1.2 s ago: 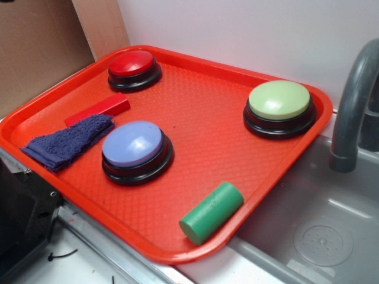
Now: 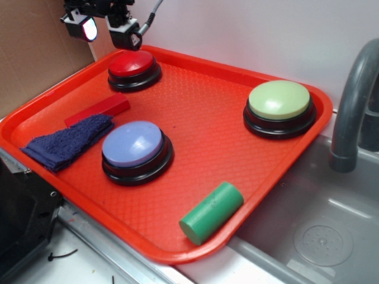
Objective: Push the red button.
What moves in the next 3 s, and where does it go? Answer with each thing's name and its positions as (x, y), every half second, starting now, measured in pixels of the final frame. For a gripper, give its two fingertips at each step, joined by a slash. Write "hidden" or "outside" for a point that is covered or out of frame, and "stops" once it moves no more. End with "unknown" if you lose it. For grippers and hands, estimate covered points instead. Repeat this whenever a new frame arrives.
robot's right gripper: (91, 39)/(127, 45) (93, 34)/(131, 37) (105, 53)/(142, 54) (105, 63)/(141, 65) (83, 31)/(122, 32) (75, 19)/(115, 21) (70, 13)/(111, 14)

